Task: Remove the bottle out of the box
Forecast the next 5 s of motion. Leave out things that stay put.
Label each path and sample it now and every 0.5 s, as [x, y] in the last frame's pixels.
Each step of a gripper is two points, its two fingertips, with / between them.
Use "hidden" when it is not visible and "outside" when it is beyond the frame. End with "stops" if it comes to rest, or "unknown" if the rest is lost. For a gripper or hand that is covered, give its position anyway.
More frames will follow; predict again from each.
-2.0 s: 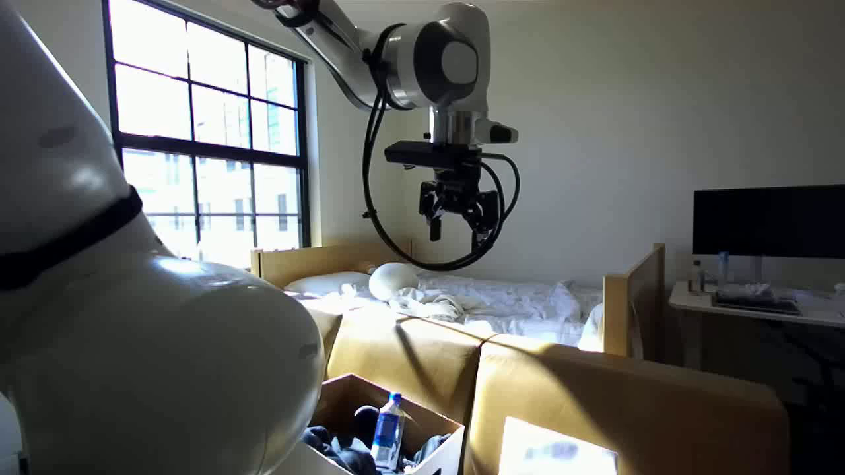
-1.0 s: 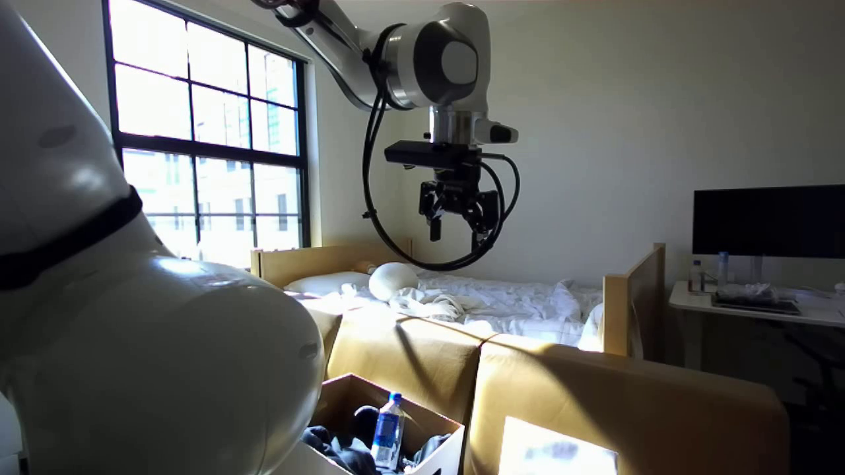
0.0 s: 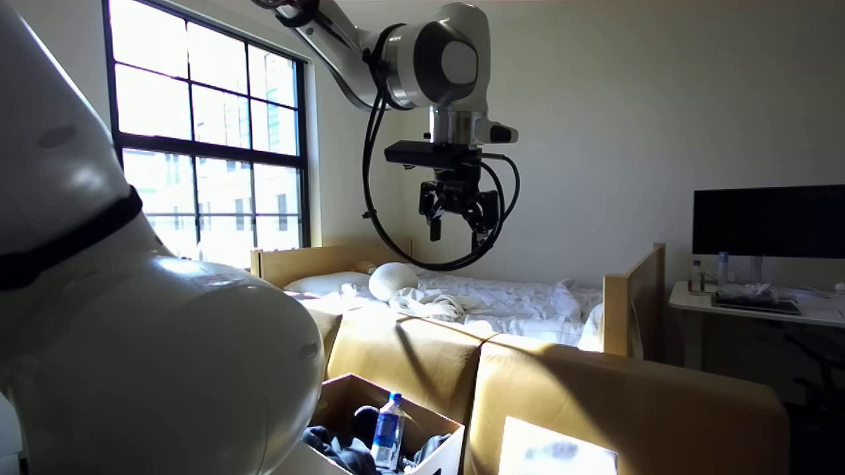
gripper: [476, 254]/[438, 242] [466, 253]/[430, 244] [422, 330]/[388, 317] [419, 332]/[386, 319] [412, 324]/[381, 317] [425, 368]/[394, 365] [382, 372]/[352, 369] [394, 367]/[365, 366] [415, 379]/[385, 375] [403, 420]/[372, 411] [393, 405]/[363, 400]

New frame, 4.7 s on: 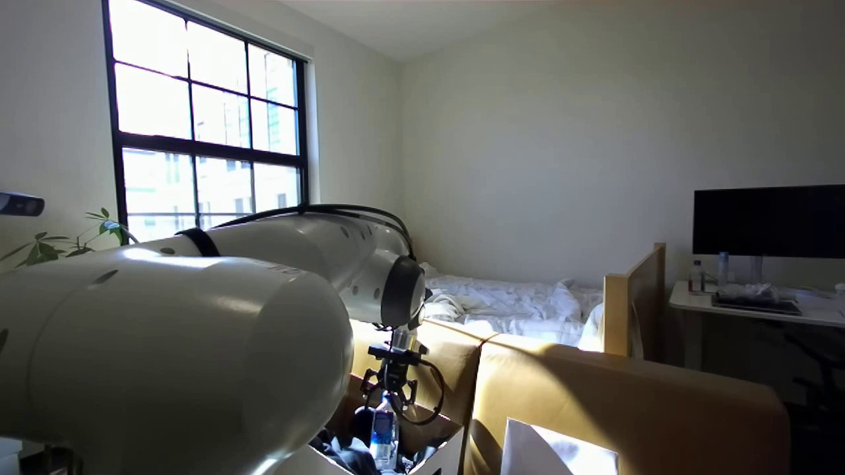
clear water bottle with blue cap: [385, 434] [384, 434] [383, 433] [378, 428] [359, 406] [361, 367] [361, 328] [358, 301] [371, 284] [411, 236] [466, 217]
gripper: [399, 420]/[369, 411] [393, 403]/[364, 398] [396, 403]/[377, 402] [392, 404]/[381, 403] [371, 379]/[362, 379] [357, 342]/[350, 341] [365, 302]/[358, 301] [360, 277]/[352, 277] [371, 267]/[363, 267] [408, 204]/[402, 205] [465, 188]/[460, 193]

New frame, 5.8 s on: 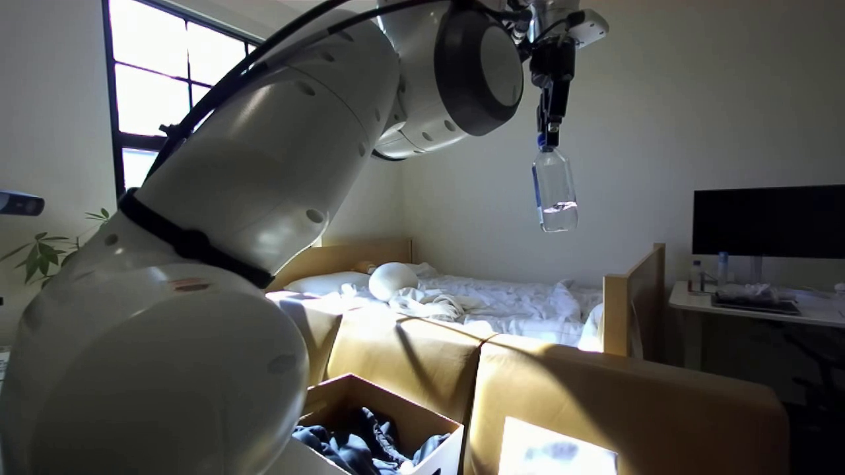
clear water bottle with blue cap: [553, 186] [549, 197] [576, 215] [636, 227] [677, 258] [683, 291] [681, 303] [679, 315] [677, 323] [675, 327] [674, 330]
gripper: [553, 146]/[549, 151] [549, 157]/[546, 160] [573, 185]/[574, 184] [643, 189]/[647, 186] [684, 225]/[691, 221] [684, 245]/[692, 242] [676, 276]/[683, 274] [678, 287]/[687, 285] [681, 282]/[691, 279] [678, 283]/[689, 280] [674, 296]/[686, 295]

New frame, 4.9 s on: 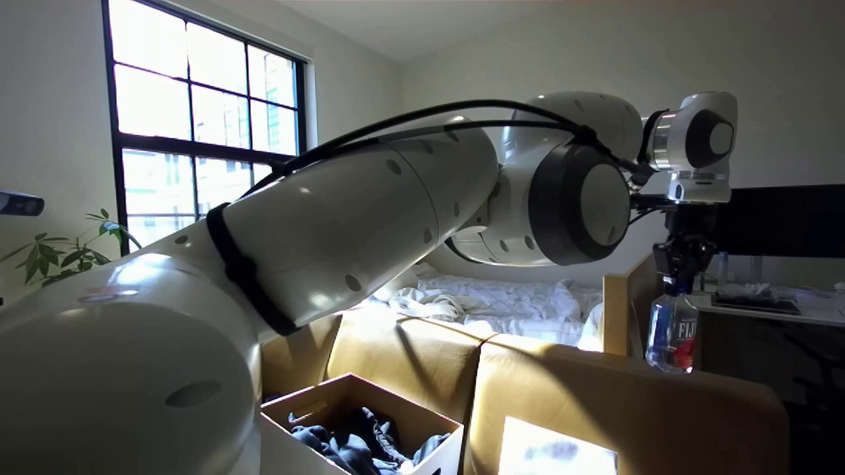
clear water bottle with blue cap: [673, 330] [678, 329] [727, 323] [824, 362] hidden hidden hidden hidden hidden hidden hidden
gripper: [674, 296]/[686, 294] [675, 295]/[688, 294] [725, 285]/[745, 284] outside outside outside outside outside outside [842, 440]/outside [809, 393]/outside

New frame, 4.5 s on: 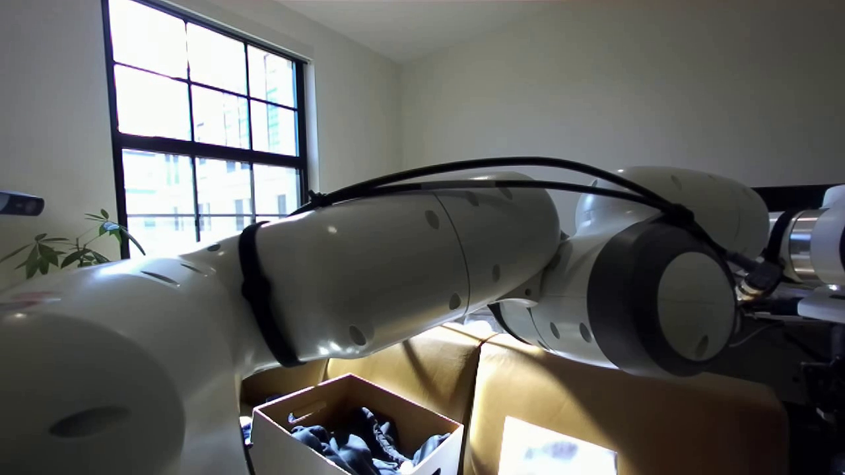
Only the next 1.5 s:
gripper: [843, 441]/outside [814, 400]/outside [753, 273]/[829, 284] [752, 199]/[841, 199]

